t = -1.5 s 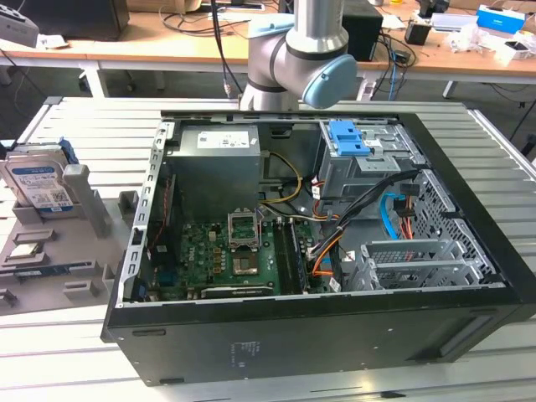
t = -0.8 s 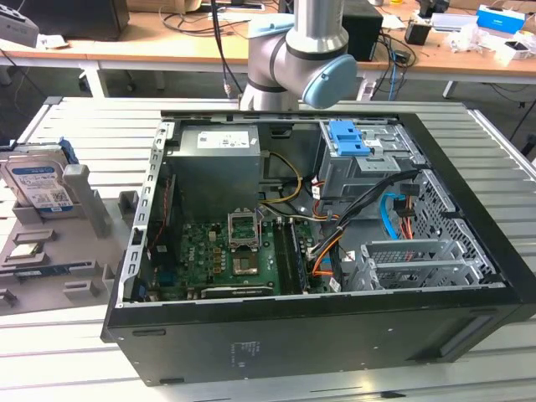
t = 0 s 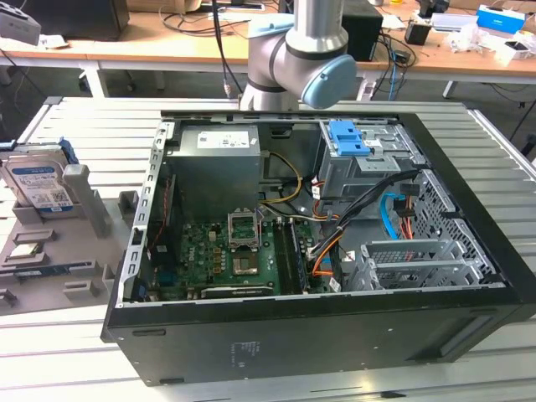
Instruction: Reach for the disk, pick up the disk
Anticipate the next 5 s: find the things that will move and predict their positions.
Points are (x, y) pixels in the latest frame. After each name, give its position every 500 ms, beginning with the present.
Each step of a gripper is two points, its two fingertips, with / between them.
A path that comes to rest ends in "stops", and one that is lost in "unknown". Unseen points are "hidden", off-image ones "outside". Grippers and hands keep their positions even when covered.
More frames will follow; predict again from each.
black two-finger gripper: outside outside (0, 156)/(10, 137) (1, 154)/(11, 137) (3, 152)/(14, 136) (4, 152)/(15, 135) (7, 158)/(19, 139) (11, 167)/(22, 146) (14, 173)/(25, 152) (16, 179)/(26, 156) (17, 179)/(26, 160)

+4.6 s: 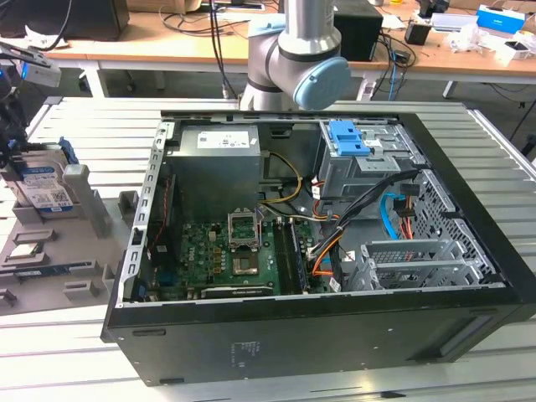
hard disk in blue caddy: (44, 181) (44, 181) (44, 181) (44, 181) (44, 181) (43, 180) (42, 177) (39, 170) (36, 166) (34, 161) (32, 156)
black two-finger gripper: (16, 180)/(27, 157) (17, 179)/(26, 161) (18, 178)/(23, 167) (18, 178)/(23, 167) (18, 178)/(23, 167) (18, 177)/(23, 166) (16, 173)/(21, 162) (12, 167)/(18, 156) (9, 162)/(15, 151) (6, 157)/(12, 146) (4, 152)/(10, 141)

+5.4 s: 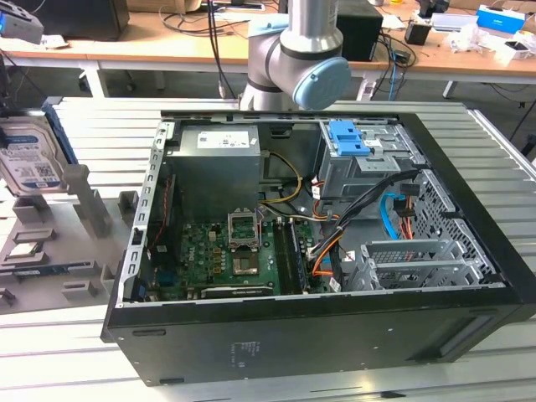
hard disk in blue caddy: (30, 152) (27, 145) (25, 141) (23, 134) (22, 127) (21, 121) (20, 114) (19, 107) (18, 99) (17, 92) (16, 88)

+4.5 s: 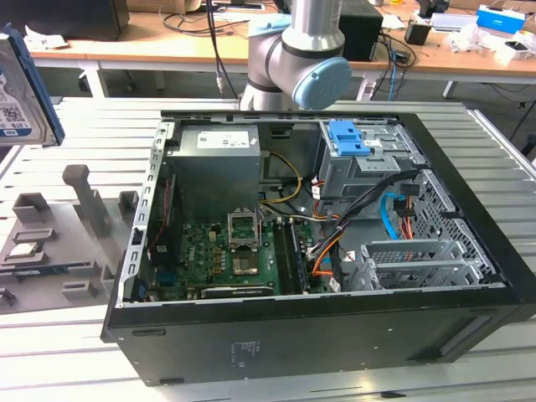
hard disk in blue caddy: (17, 92) (16, 88) (14, 78) (13, 69) (12, 62) (10, 53) (9, 49) (9, 45) (11, 44) (22, 41) (32, 39)

